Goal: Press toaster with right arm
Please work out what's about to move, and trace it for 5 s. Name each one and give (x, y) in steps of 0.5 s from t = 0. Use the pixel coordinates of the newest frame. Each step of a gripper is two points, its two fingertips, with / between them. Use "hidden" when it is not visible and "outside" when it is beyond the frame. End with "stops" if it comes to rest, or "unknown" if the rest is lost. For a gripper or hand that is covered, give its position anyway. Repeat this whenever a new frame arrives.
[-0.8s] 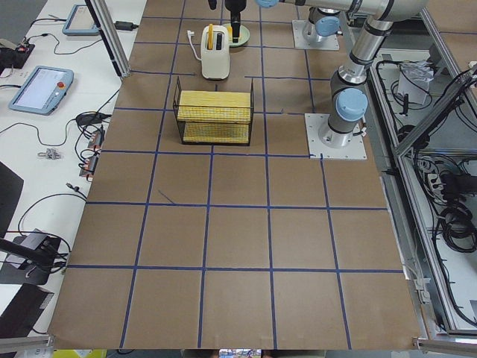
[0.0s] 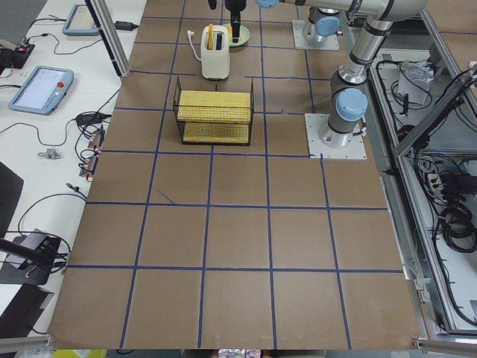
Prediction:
left gripper: outside outside outside outside (218, 22)/(220, 22) (217, 24)/(219, 24) (216, 27)/(218, 27) (215, 29)/(218, 29) (214, 33)/(216, 33) (214, 34)/(216, 34) (216, 23)/(219, 23)

